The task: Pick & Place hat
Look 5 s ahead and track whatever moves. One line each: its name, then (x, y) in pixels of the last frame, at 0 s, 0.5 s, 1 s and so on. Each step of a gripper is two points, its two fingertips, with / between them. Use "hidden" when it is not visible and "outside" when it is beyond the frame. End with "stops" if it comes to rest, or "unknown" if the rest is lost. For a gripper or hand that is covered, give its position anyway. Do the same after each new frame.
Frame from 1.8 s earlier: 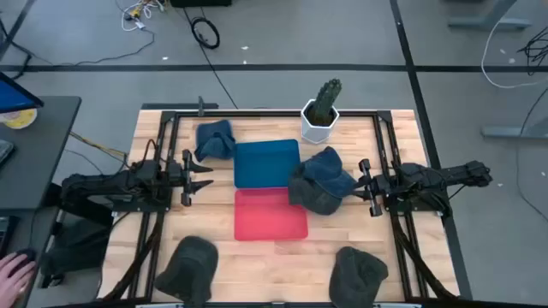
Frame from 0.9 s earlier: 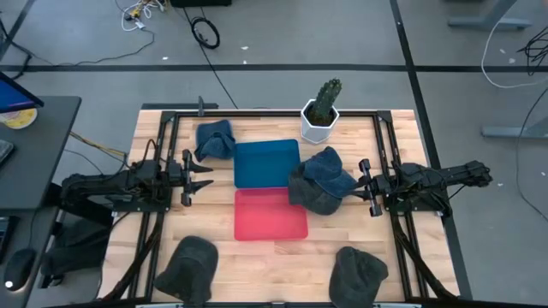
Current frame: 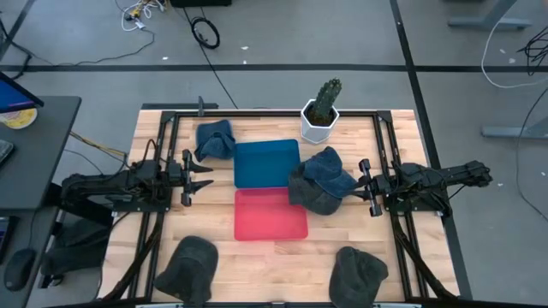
robot's right gripper: (344, 193)/(343, 190) (344, 193)/(343, 190) (344, 193)/(343, 190) (344, 193)/(343, 190) (344, 193)/(343, 190) (344, 193)/(343, 190) (353, 182)/(353, 180) (384, 144)/(384, 142) (380, 127)/(381, 125) (354, 156)/(355, 153) (347, 162)/(348, 160)

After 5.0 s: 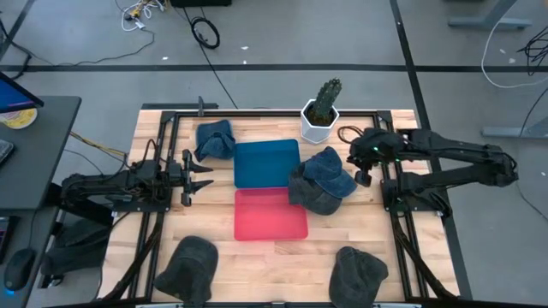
blue denim cap: (330, 172) (330, 172) (330, 172) (329, 173) (318, 166) (303, 153) (279, 147) (269, 150) (271, 154) (272, 156) (271, 159)
robot's right gripper: (347, 162)/(348, 160) (336, 171)/(337, 164) (334, 183)/(334, 169) (332, 178)/(332, 174) (333, 169)/(333, 169) (316, 164)/(316, 164) (285, 159)/(285, 159) (276, 160)/(276, 160) (280, 166)/(280, 165) (283, 166)/(281, 158) (299, 176)/(297, 165)

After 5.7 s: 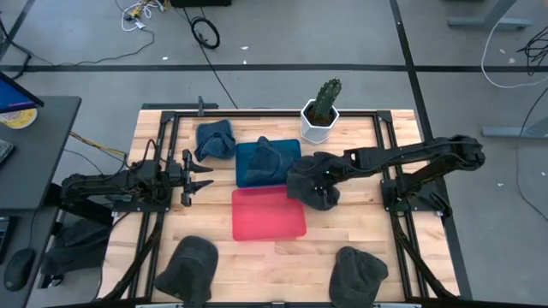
dark gray cap: (311, 185) (311, 185) (311, 185) (316, 181) (306, 186) (292, 193) (278, 200) (276, 203) (272, 211) stops
robot's right gripper: (312, 190)/(310, 180) (316, 192)/(314, 182) (315, 194)/(313, 185) (318, 188)/(318, 188) (321, 187)/(321, 187) (302, 197)/(302, 196) (286, 210)/(286, 210) (284, 214)/(283, 213) (290, 222)/(284, 213) (311, 237)/(308, 223) (345, 273)/(345, 262)

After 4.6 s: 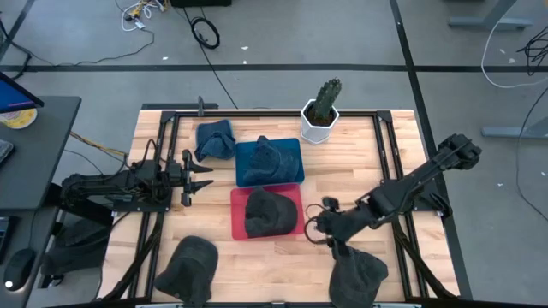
dark gray cap: (356, 277) (356, 277) (356, 277) (356, 277) (356, 277) (356, 277) (356, 277) (356, 277) (353, 277) (345, 273) (320, 251)
robot's right gripper: (319, 242)/(316, 229) (349, 277)/(349, 266) (360, 303)/(360, 293) outside/(359, 306) outside/(355, 303) outside/(353, 297) (363, 296)/(366, 284) (360, 291)/(362, 279) (358, 289)/(361, 278) (351, 282)/(351, 281) (325, 254)/(325, 253)

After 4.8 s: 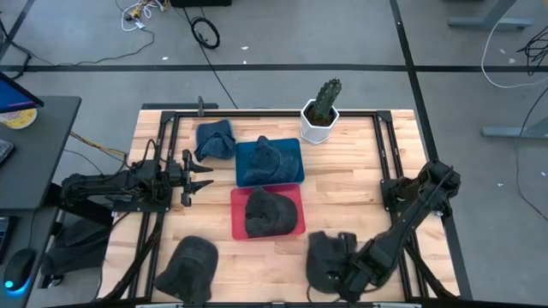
dark gray cap: (330, 262) (305, 235) (279, 207) (273, 205) (271, 209) (269, 212) stops
robot's right gripper: (337, 266)/(337, 266) (308, 232)/(308, 232) (292, 207)/(292, 207) (287, 203)/(287, 203) (281, 211)/(281, 211) (281, 211)/(279, 210) (283, 211)/(274, 205) (260, 207)/(260, 194) (266, 217)/(262, 202) (302, 203)/(298, 188) (341, 192)/(336, 176)

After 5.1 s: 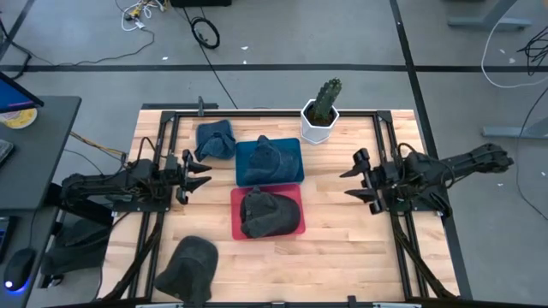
robot's left gripper: (212, 168)/(211, 177) (209, 165)/(208, 174) (208, 158)/(208, 166) (209, 159)/(208, 167) (205, 167)/(202, 175) (191, 195)/(182, 206) (209, 232)/(201, 244) (204, 257)/(197, 269) (202, 270)/(196, 282) (192, 258)/(189, 269) (191, 256)/(188, 266)
robot's right gripper: (345, 191)/(340, 176) (359, 186)/(354, 171) (364, 185)/(360, 170) (344, 193)/(342, 180) (342, 189)/(341, 176) stops

